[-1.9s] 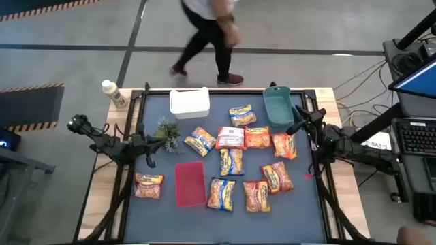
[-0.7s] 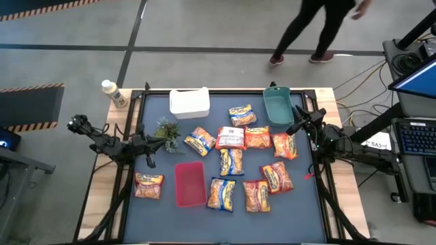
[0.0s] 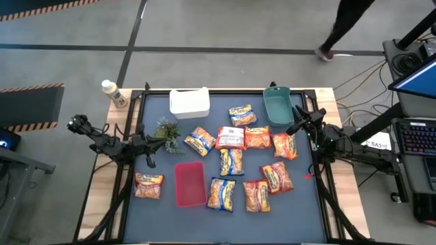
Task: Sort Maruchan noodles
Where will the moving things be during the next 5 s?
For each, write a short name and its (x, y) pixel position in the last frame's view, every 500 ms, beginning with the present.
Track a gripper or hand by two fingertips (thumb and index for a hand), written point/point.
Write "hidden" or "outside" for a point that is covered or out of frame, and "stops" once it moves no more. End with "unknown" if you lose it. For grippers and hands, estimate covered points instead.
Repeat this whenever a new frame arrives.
hand on the right: outside outside outside outside outside outside outside outside outside (316, 7)/(315, 14) (266, 23)/(266, 31)
robot's left gripper: (168, 139)/(168, 139) (168, 139)/(168, 139) (168, 139)/(168, 139) (168, 139)/(168, 139) (168, 139)/(168, 139) (167, 139)/(167, 139) (144, 139)/(144, 139) (137, 147)/(137, 147) (162, 138)/(162, 138) (182, 139)/(182, 139) (201, 136)/(201, 136)
robot's right gripper: (289, 109)/(291, 108) (289, 109)/(291, 108) (289, 109)/(291, 108) (289, 109)/(291, 108) (289, 109)/(291, 108) (282, 115)/(283, 114) (274, 125)/(274, 123) (264, 118)/(265, 116) (258, 126)/(260, 125) (254, 135)/(256, 134) (245, 134)/(247, 132)

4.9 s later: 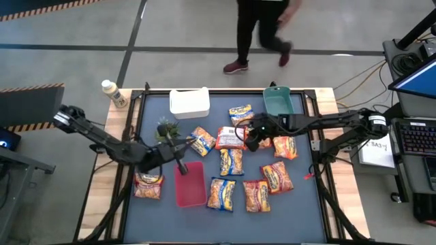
white-capped bottle: (114, 94) (114, 94) (114, 94) (114, 94) (114, 95) (112, 98) (110, 100) stops
hand on the right: (279, 20)/(279, 28) (217, 34)/(217, 44) (173, 57)/(176, 64) (130, 80)/(136, 84) (103, 95)/(111, 97) (101, 98)/(111, 100) (98, 100)/(110, 104) (99, 102)/(111, 105) (103, 103)/(113, 105) (105, 104)/(115, 105) (107, 102)/(115, 104)
robot's left gripper: (198, 138)/(198, 138) (210, 137)/(210, 137) (216, 158)/(216, 158) (216, 145)/(216, 145) (218, 141)/(218, 141) (221, 139)/(221, 139) (224, 143)/(224, 143) (230, 142)/(230, 142) (226, 143)/(226, 143) (221, 142)/(221, 142) (217, 144)/(217, 144)
robot's right gripper: (247, 135)/(248, 133) (242, 132)/(244, 130) (241, 130)/(243, 128) (235, 127)/(237, 125) (239, 140)/(241, 138) (245, 142)/(247, 140) (245, 140)/(247, 139) (244, 134)/(248, 130) (247, 141)/(252, 136) (242, 142)/(249, 138) (236, 140)/(244, 135)

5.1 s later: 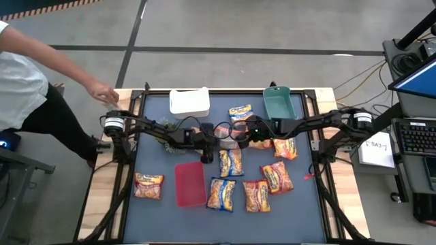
red-orange ramen packet: (228, 137) (227, 137) (226, 137) (225, 135) (239, 119) (252, 103) (272, 93) (278, 96) (285, 97) (285, 103) (281, 104)
robot's left gripper: (216, 144)/(216, 144) (217, 144)/(217, 144) (217, 144)/(217, 144) (217, 141)/(217, 141) (216, 133)/(216, 133) (211, 131)/(211, 131) stops
robot's right gripper: (236, 139)/(244, 134) (228, 140)/(235, 133) (226, 140)/(229, 136) (227, 137)/(229, 135) (230, 130)/(232, 127) (248, 111)/(251, 109) (276, 98)/(280, 97) (274, 95)/(278, 94) (285, 91)/(288, 90) (281, 100)/(284, 98) (277, 103)/(281, 101)

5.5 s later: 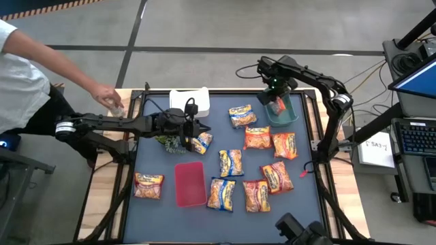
red-orange ramen packet: (277, 105) (275, 105) (276, 105) (273, 104) (271, 103) (269, 102) stops
robot's left gripper: (211, 128)/(211, 128) (211, 128)/(211, 128) (211, 128)/(211, 128) (211, 128)/(211, 128) (210, 129)/(210, 129) (209, 129)/(209, 129) (209, 129)/(209, 129) (209, 129)/(209, 129) (208, 131)/(208, 131) (198, 147)/(198, 147) (198, 143)/(197, 148)
robot's right gripper: (273, 101)/(276, 100) (271, 102)/(276, 99) (272, 101)/(275, 99) (271, 97)/(272, 97) (267, 96)/(270, 95) (265, 95)/(270, 94) (264, 89)/(268, 88) (254, 96)/(257, 93) (237, 127)/(237, 125) (240, 133)/(240, 132) (239, 133)/(240, 132)

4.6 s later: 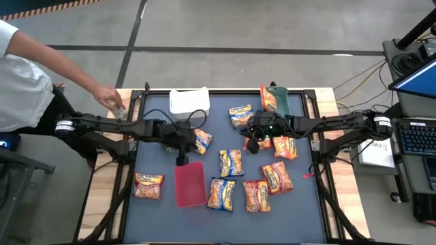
blue and yellow ramen packet: (198, 140) (198, 140) (198, 140) (198, 140) (198, 140) (198, 140) (200, 140) (203, 139) (206, 139) stops
red plastic bin: (190, 184) (190, 184) (190, 184) (186, 181) (184, 179) stops
hand on the right: (114, 110)/(122, 108) (114, 110)/(122, 108) (114, 110)/(122, 108) (114, 110)/(122, 108) (114, 110)/(122, 108) (114, 110)/(122, 108) (111, 109)/(120, 109) (107, 109)/(117, 110) stops
robot's left gripper: (198, 148)/(198, 148) (198, 143)/(196, 148) (197, 146)/(195, 151) (199, 146)/(197, 151) (199, 144)/(198, 149) (200, 138)/(199, 143) (200, 136)/(200, 142) (200, 136)/(200, 141) (202, 139)/(202, 144) (202, 143)/(202, 143) (201, 145)/(201, 145)
robot's right gripper: (239, 133)/(240, 132) (239, 133)/(240, 132) (240, 134)/(240, 133) (240, 134)/(240, 133) (240, 134)/(240, 133) (232, 132)/(233, 131) (212, 133)/(212, 131) (203, 137)/(203, 135) (217, 135)/(217, 134) (226, 138)/(227, 137) (223, 139)/(225, 137)

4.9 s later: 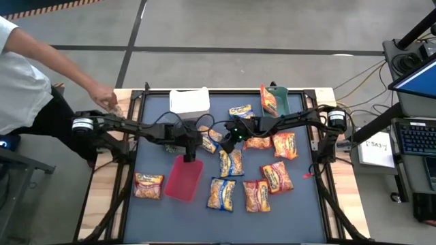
robot's left gripper: (201, 144)/(201, 144) (202, 144)/(202, 144) (202, 135)/(202, 135) (201, 136)/(201, 136) (196, 139)/(196, 139) (196, 141)/(196, 141) (196, 142)/(196, 142) (197, 141)/(197, 141) (198, 141)/(198, 141) (198, 135)/(198, 135) (204, 131)/(204, 132)
robot's right gripper: (224, 139)/(225, 137) (221, 140)/(226, 135) (221, 138)/(228, 132) (221, 140)/(229, 133) (221, 139)/(228, 133) (219, 139)/(225, 134) (216, 137)/(223, 133) (206, 141)/(211, 135) (206, 140)/(209, 137) (209, 138)/(210, 137) (216, 137)/(217, 134)

